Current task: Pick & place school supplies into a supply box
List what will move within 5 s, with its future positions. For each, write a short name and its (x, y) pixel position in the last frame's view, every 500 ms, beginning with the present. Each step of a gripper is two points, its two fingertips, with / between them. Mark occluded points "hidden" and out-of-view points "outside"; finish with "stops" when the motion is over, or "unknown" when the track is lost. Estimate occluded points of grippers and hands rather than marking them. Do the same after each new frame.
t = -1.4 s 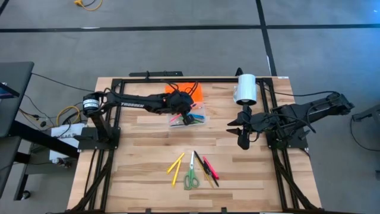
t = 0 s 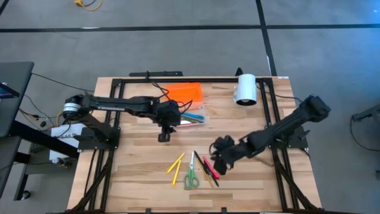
pink marker: (211, 168) (211, 168) (211, 168) (211, 168) (211, 168) (211, 168) (211, 168) (212, 167) (216, 166) (221, 165) (225, 165)
robot's left gripper: (176, 127)/(175, 131) (166, 127)/(165, 131) stops
robot's right gripper: (211, 159)/(212, 155) (212, 175)/(214, 172) (214, 172)/(216, 169) (212, 170)/(215, 167) (211, 169)/(213, 166) (211, 168)/(214, 165) (209, 172)/(212, 169) (213, 170)/(215, 168) (219, 170)/(219, 169) (226, 167)/(227, 166) (228, 171)/(231, 169)

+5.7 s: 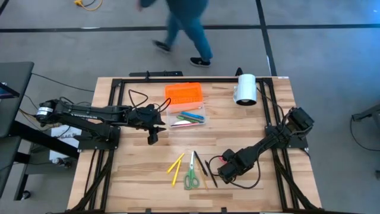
robot's left gripper: (166, 125)/(166, 129) (167, 124)/(167, 128) (167, 124)/(167, 128) (167, 124)/(167, 128) (167, 124)/(167, 128) (167, 124)/(167, 128) (167, 124)/(167, 128) (167, 123)/(167, 127) (166, 123)/(167, 127) (166, 120)/(167, 124) (165, 117)/(167, 121)
robot's right gripper: (233, 172)/(236, 170) (233, 171)/(234, 169) (230, 168)/(232, 165) (227, 165)/(230, 162) stops

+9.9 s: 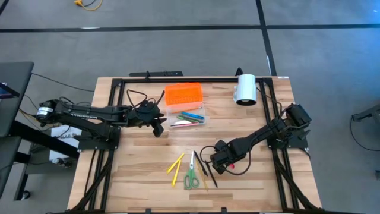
pink marker: (225, 159) (224, 158) hidden hidden hidden (191, 116) stops
robot's left gripper: (165, 115)/(167, 119) (165, 115)/(167, 119) (165, 115)/(167, 119) (157, 128)/(159, 132) (158, 131)/(160, 135) (159, 130)/(161, 134) (160, 133)/(162, 136) (171, 149)/(171, 153) (175, 162)/(176, 166) stops
robot's right gripper: (225, 161)/(226, 160) (225, 160)/(225, 160) (218, 151)/(218, 150) (199, 122)/(200, 121) (192, 109)/(192, 108) (191, 116)/(191, 115) (190, 118)/(192, 113) (199, 128)/(200, 123) (222, 139)/(224, 135) (232, 144)/(234, 139) (232, 144)/(234, 140)

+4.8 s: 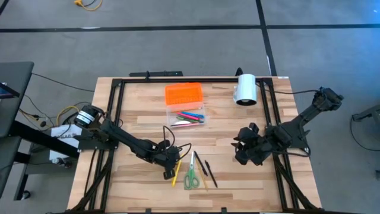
yellow marker: hidden (177, 163) (174, 160) (173, 159) (173, 159) (176, 154) hidden hidden (182, 114) stops
robot's left gripper: (176, 160)/(177, 164) (176, 160)/(177, 164) (172, 156)/(173, 158) (172, 156)/(173, 157) (173, 156)/(173, 157) (176, 154)/(176, 155) (186, 143)/(186, 144) (188, 119)/(188, 120) (185, 109)/(185, 110) (184, 107)/(185, 111) (185, 120)/(185, 126)
robot's right gripper: (232, 144)/(234, 140) (231, 144)/(233, 140) (231, 144)/(233, 140) (231, 144)/(233, 140) (231, 144)/(234, 140) (231, 144)/(234, 140) (232, 145)/(234, 141) (231, 145)/(233, 141) (230, 143)/(232, 139) (230, 143)/(232, 139) (220, 156)/(222, 152)

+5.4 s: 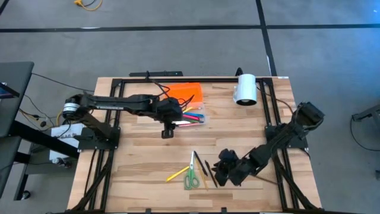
black pen: (211, 174) (211, 174) (211, 174) (212, 173) (216, 173) (220, 172) (222, 168) (222, 160) (221, 153) (220, 151) (218, 150)
robot's left gripper: (178, 119)/(178, 125) (167, 116)/(167, 122) (166, 114)/(167, 120) (168, 113)/(168, 119) (167, 113)/(168, 119) (167, 114)/(168, 120) (167, 114)/(168, 120) (163, 121)/(164, 127) (161, 123)/(162, 129) (161, 121)/(163, 127) (157, 119)/(159, 125)
robot's right gripper: (212, 170)/(214, 166) (211, 172)/(214, 170) (210, 175)/(213, 173) (209, 174)/(212, 172) (216, 171)/(220, 170) (222, 172)/(225, 170) (221, 166)/(222, 166) (220, 155)/(221, 155) (219, 149)/(220, 148) stops

